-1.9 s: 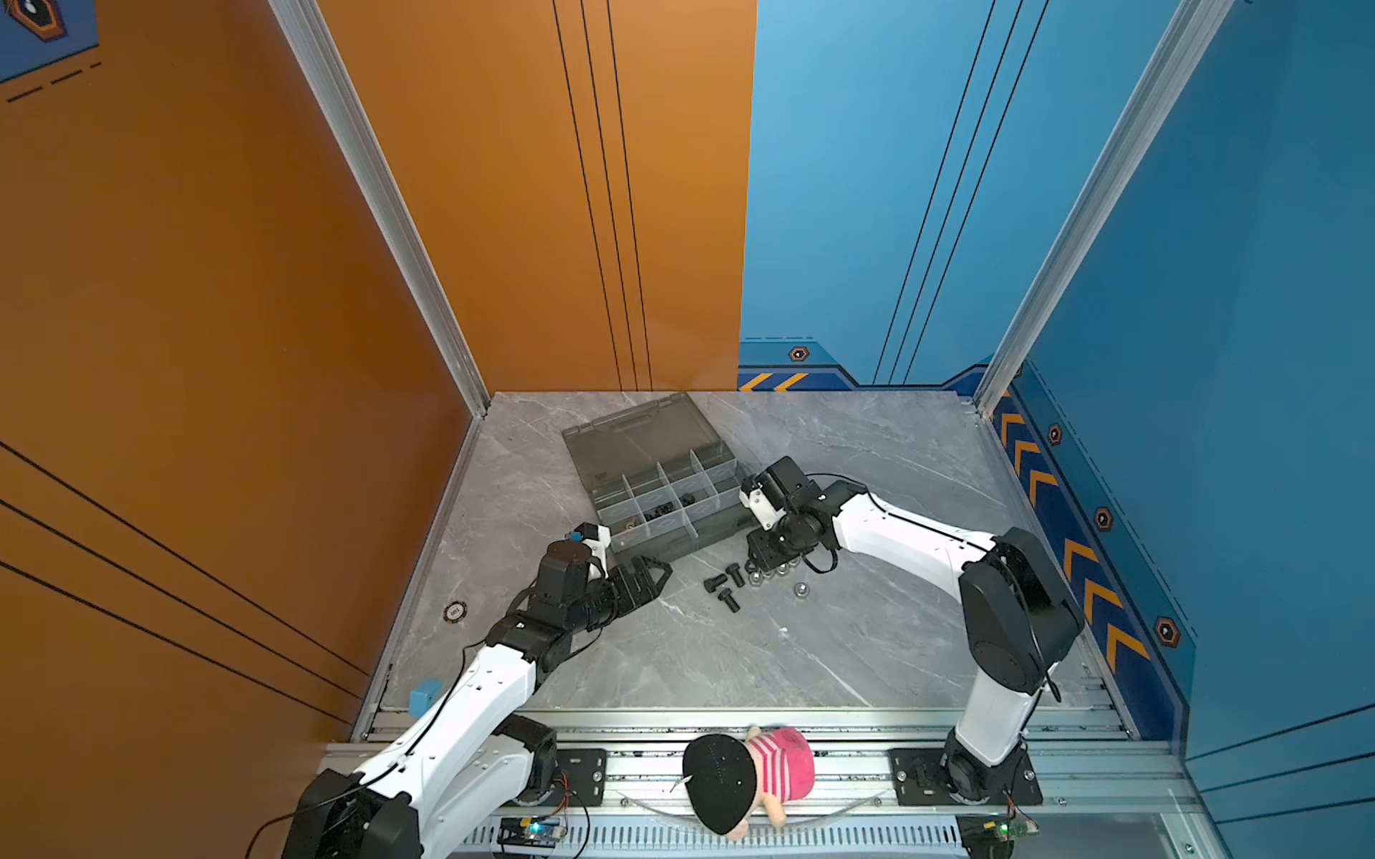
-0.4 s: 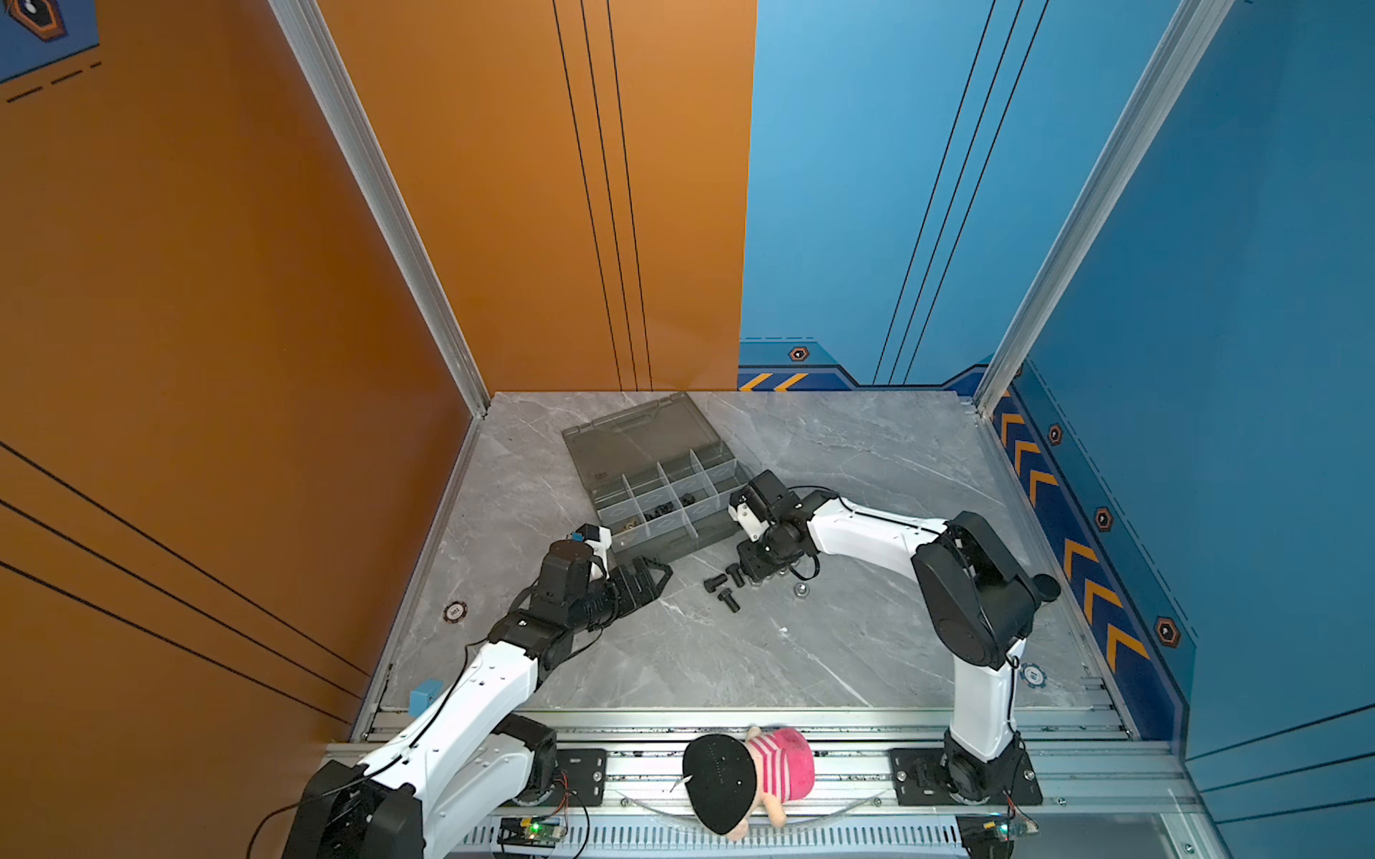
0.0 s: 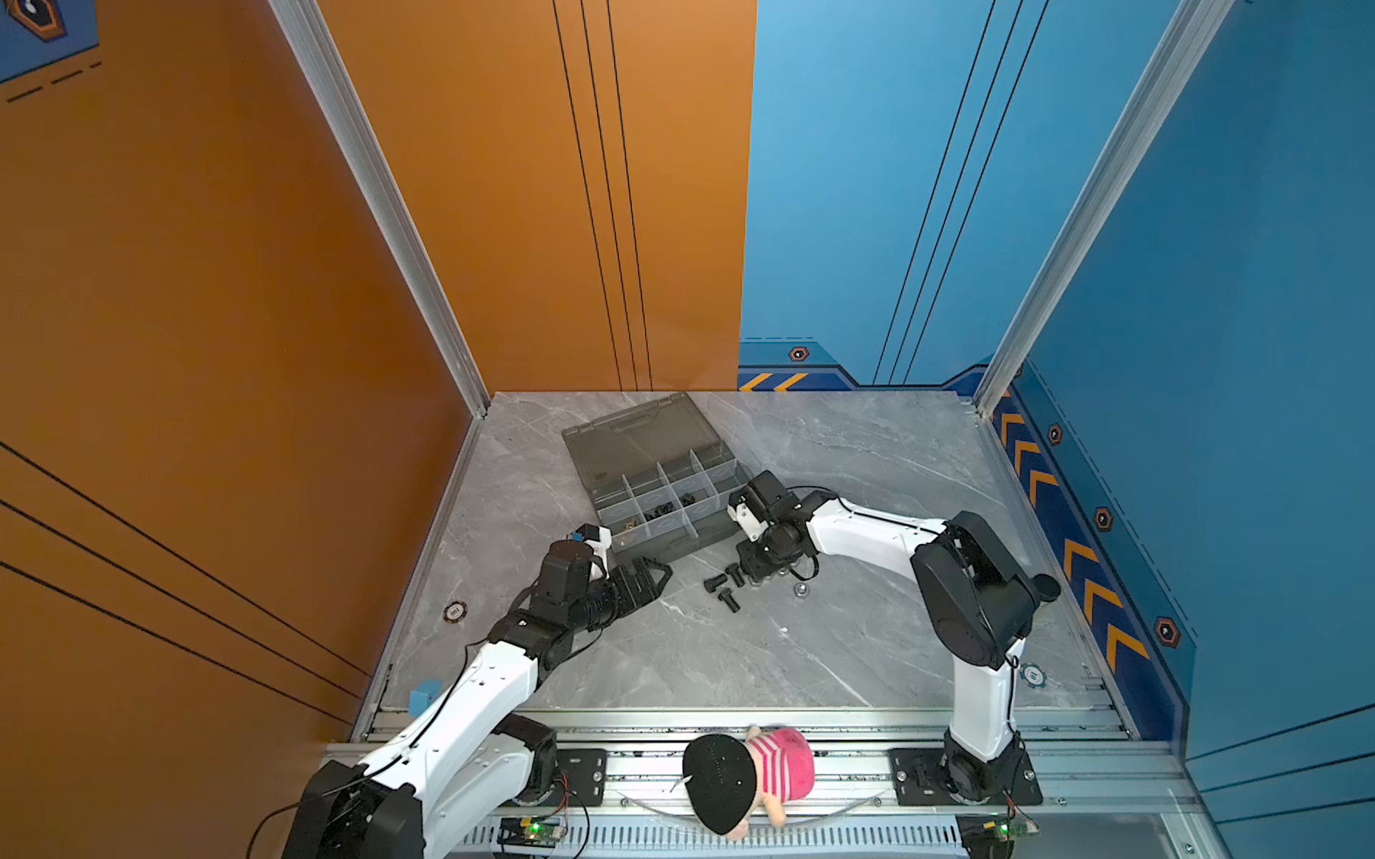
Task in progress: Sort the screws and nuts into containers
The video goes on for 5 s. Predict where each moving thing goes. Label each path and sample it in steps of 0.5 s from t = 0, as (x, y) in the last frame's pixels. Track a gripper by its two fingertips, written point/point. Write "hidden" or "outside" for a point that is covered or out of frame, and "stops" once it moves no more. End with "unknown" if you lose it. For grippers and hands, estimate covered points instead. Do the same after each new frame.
black nut: (750, 569) (750, 569) (750, 569) hidden hidden hidden hidden hidden (683, 498) stops
robot's right gripper: (744, 569)/(758, 561) (746, 569)/(756, 564) (745, 566)/(754, 561) (730, 521)/(738, 516) (696, 479)/(705, 475) (690, 485)/(699, 482) (688, 485)/(701, 480) (705, 497)/(720, 492) (748, 544)/(766, 536) (754, 577)/(773, 571) (750, 580)/(768, 576)

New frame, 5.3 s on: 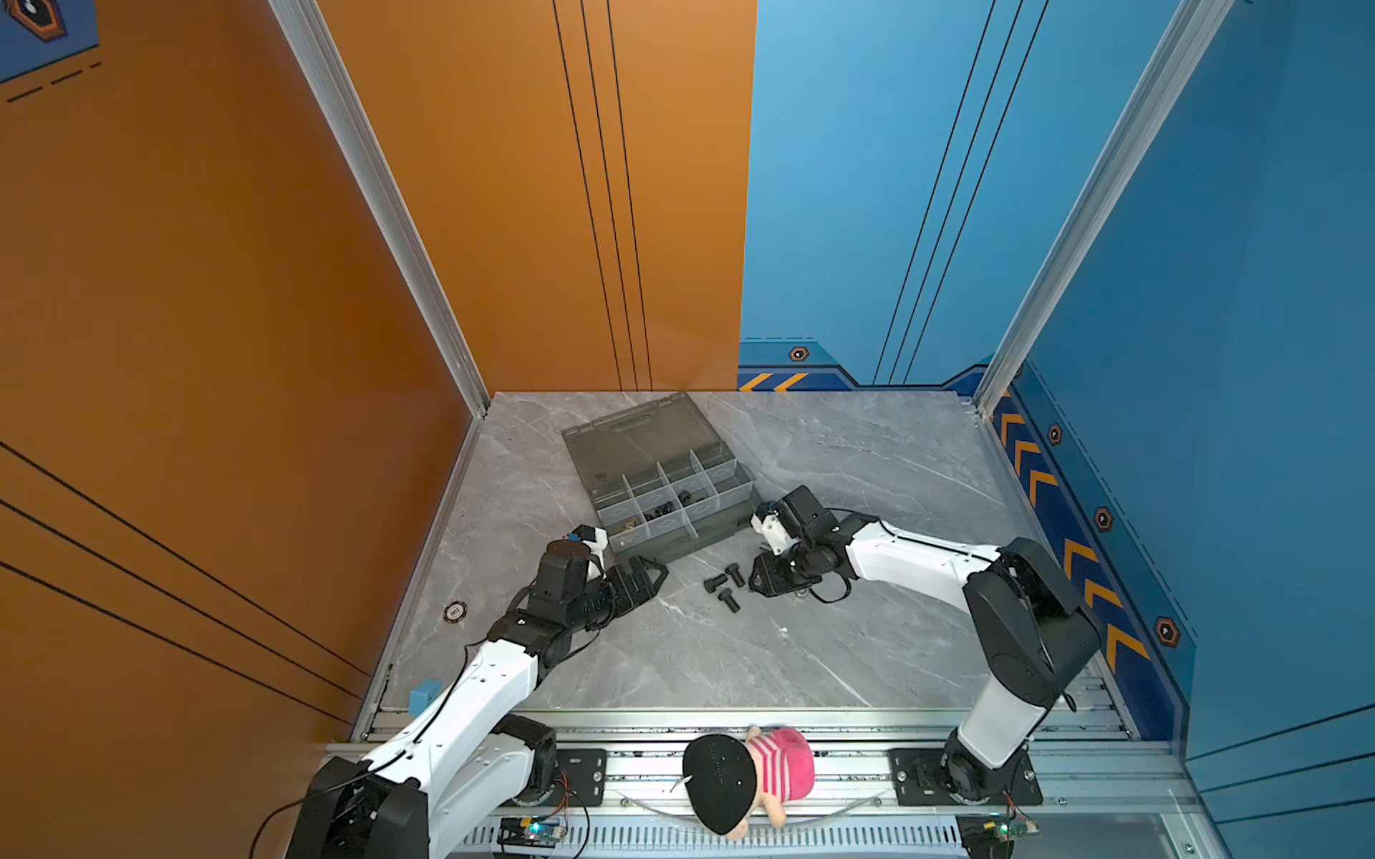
robot's right gripper: (751, 586)/(769, 582) (751, 588)/(769, 584) (748, 582)/(766, 578) (747, 582)/(764, 576) (749, 582)/(758, 579) (756, 568)/(765, 565) (739, 476)/(748, 474) (720, 466)/(728, 464) (717, 467)/(730, 464) (726, 478)/(742, 475) (779, 543)/(798, 538)

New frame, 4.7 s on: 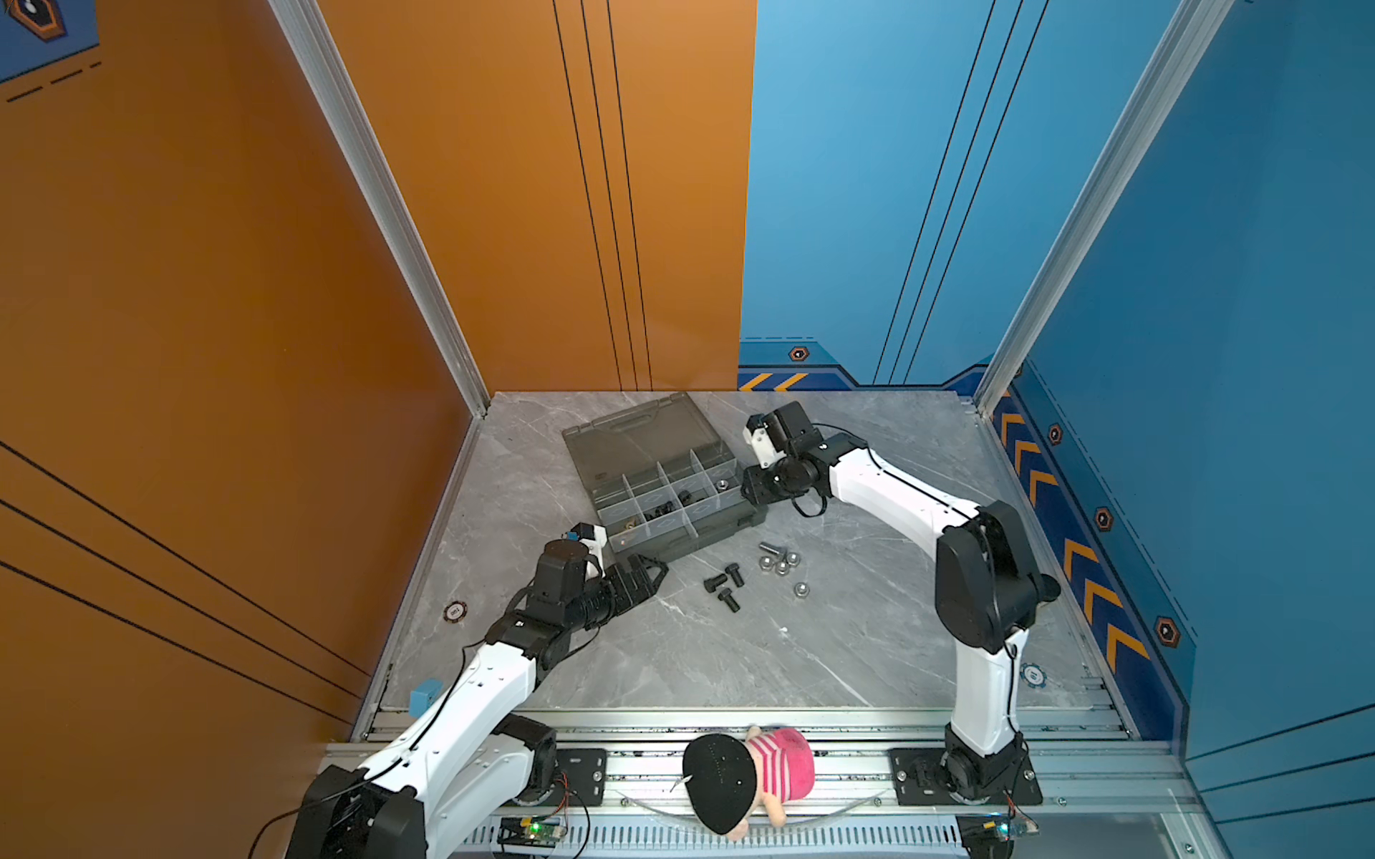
silver nut: (799, 588) (799, 588) (799, 588) hidden hidden hidden hidden hidden hidden hidden (726, 481)
robot's right gripper: (743, 493)/(761, 488) (796, 574)/(816, 568) (794, 584)/(815, 579) (791, 588)/(812, 583) (792, 593)/(810, 588) (797, 590)/(806, 588) (776, 536)/(784, 533) (735, 459)/(743, 456) (726, 469)/(734, 467) (721, 468)/(738, 464) (742, 483)/(760, 479)

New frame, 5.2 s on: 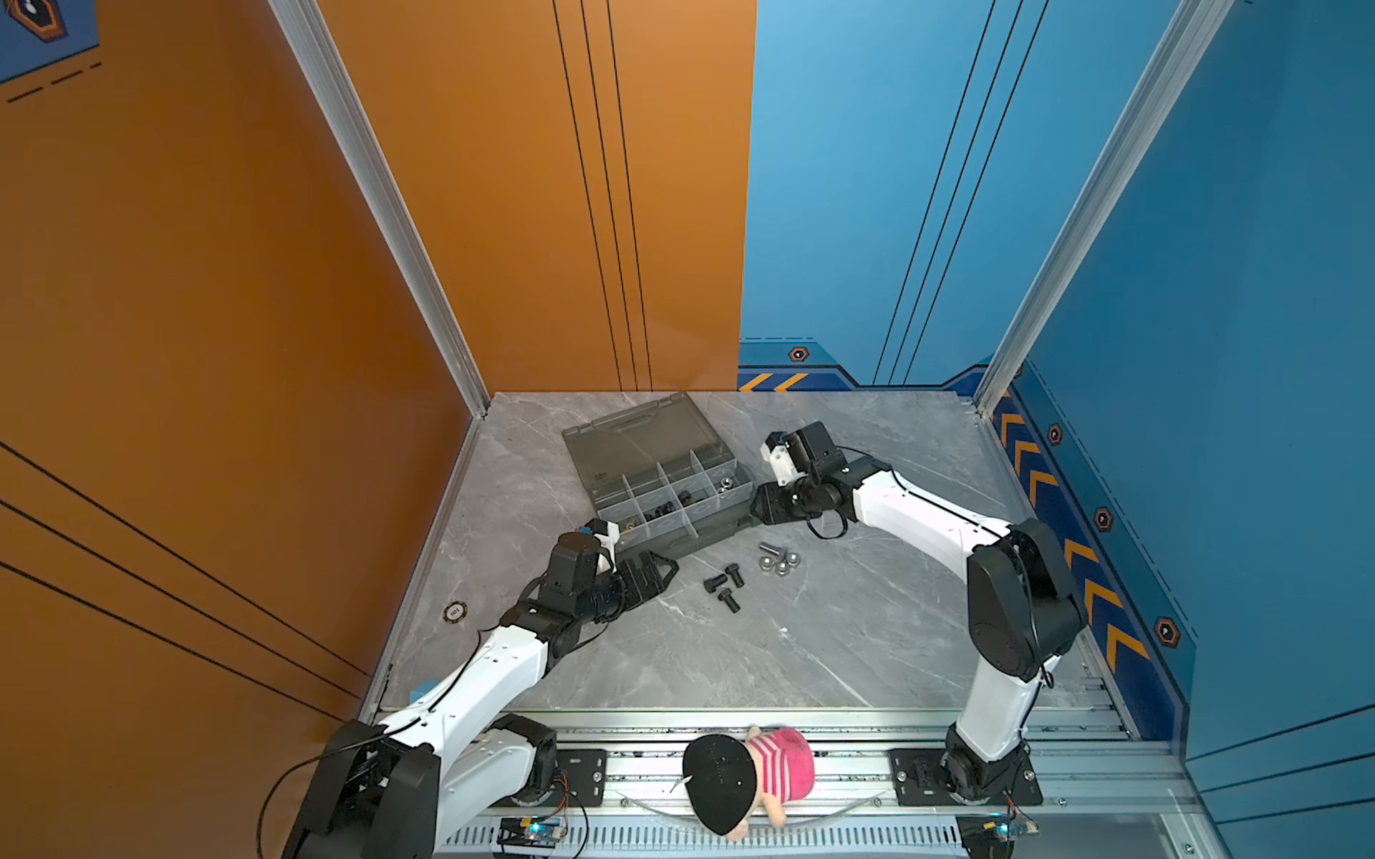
robot's right gripper: (752, 510)/(771, 508) (776, 559)/(795, 557) (775, 560)/(794, 559) (760, 566)/(779, 564) (755, 559)/(774, 556) (756, 562)/(775, 558) (758, 564)/(775, 560) (762, 563)/(770, 560) (759, 526)/(767, 524) (734, 462)/(741, 460) (726, 471)/(733, 469)

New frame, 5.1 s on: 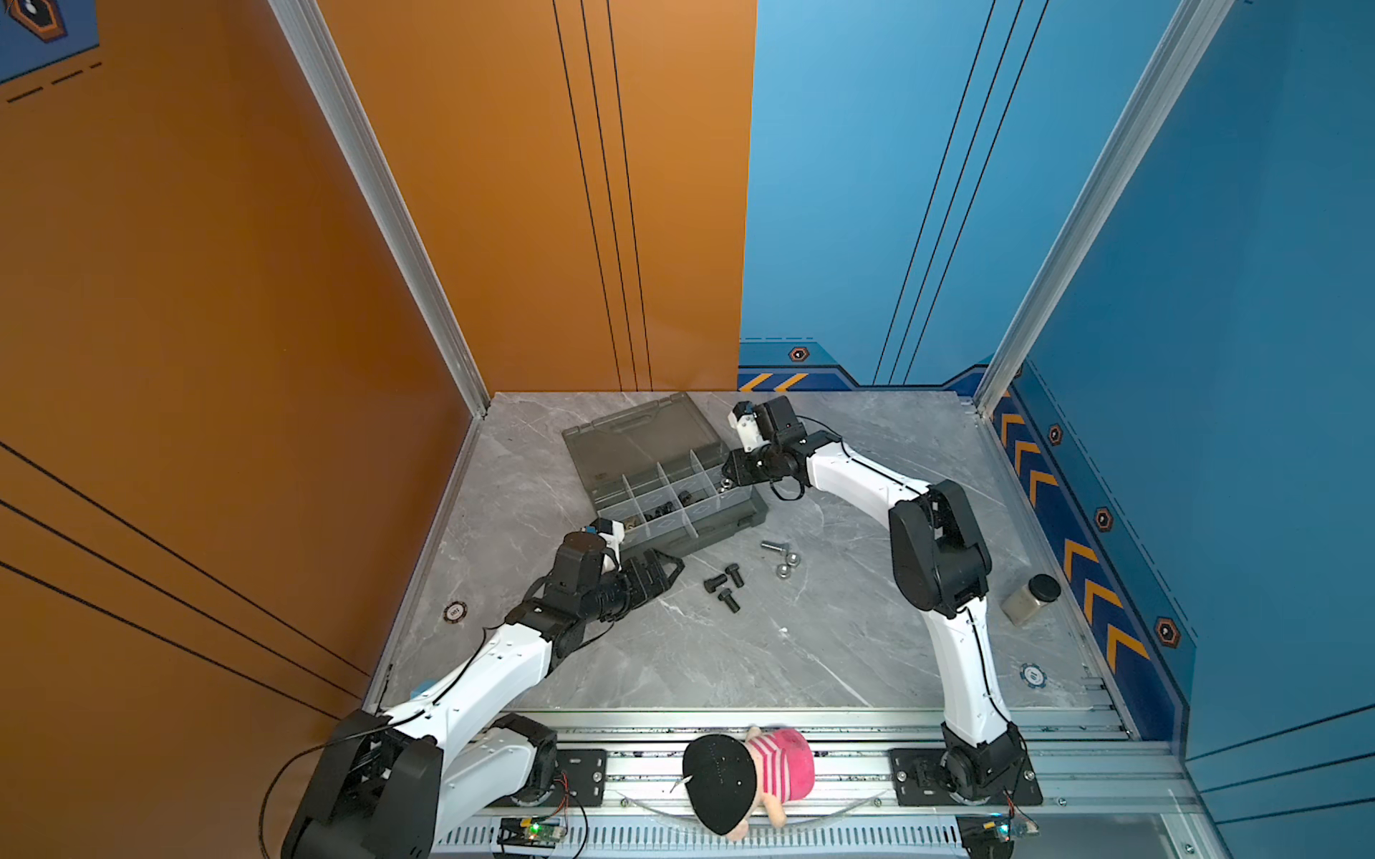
robot's right gripper: (724, 470)/(734, 468) (723, 471)/(740, 468) (766, 506)/(788, 502) (795, 557)/(822, 557) (782, 566)/(810, 570) (776, 565)/(803, 571) (769, 568)/(794, 572) (772, 569)/(794, 572) (780, 569)/(790, 570) (772, 550)/(782, 549) (739, 465)/(749, 463)

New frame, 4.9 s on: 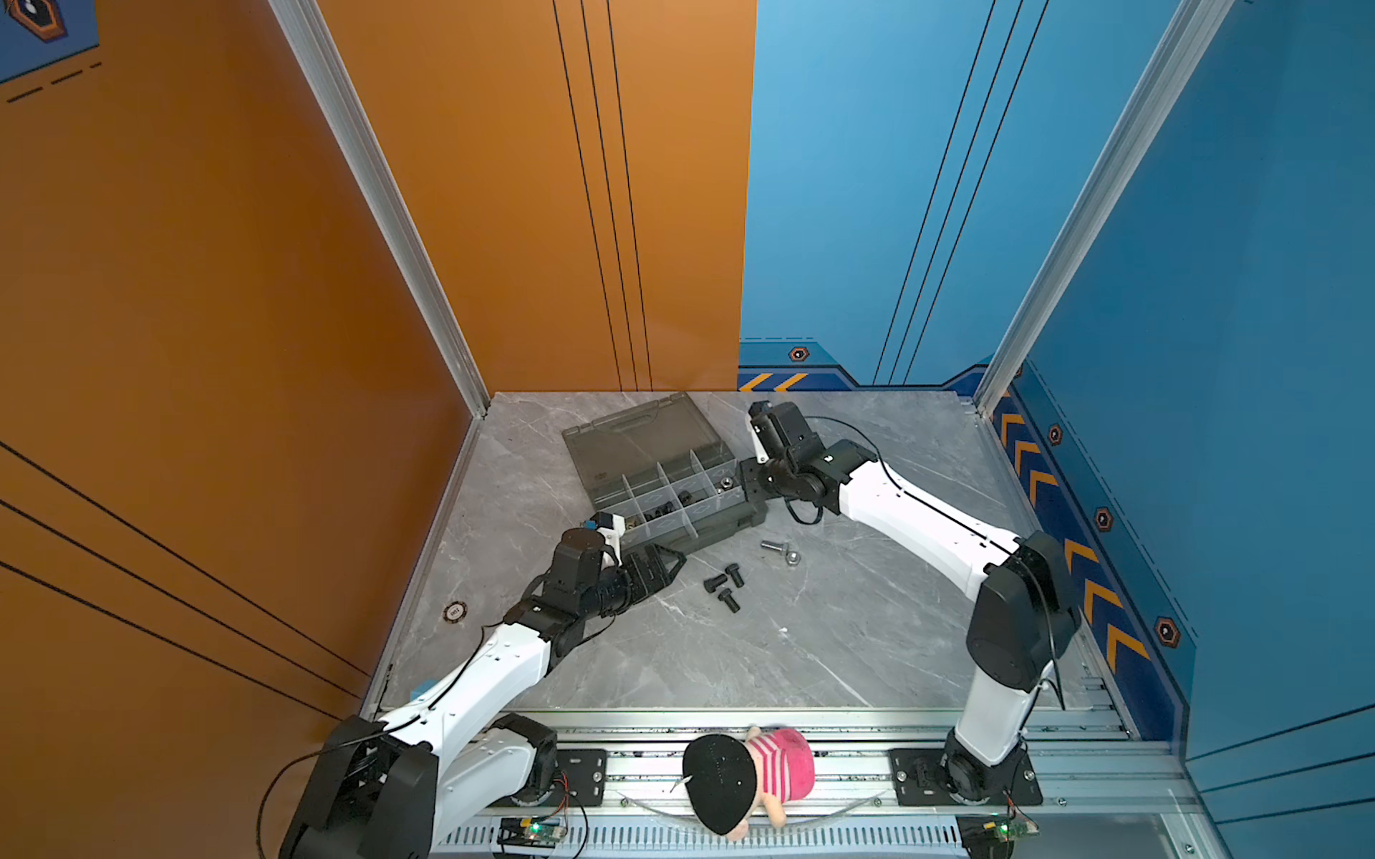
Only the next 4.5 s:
robot's right gripper: (746, 478)/(756, 476) (731, 454)/(740, 452) (726, 472)/(735, 471) (720, 475)/(737, 472) (741, 483)/(761, 478) (787, 543)/(809, 536) (789, 554)/(811, 548) (783, 556)/(805, 551) stops

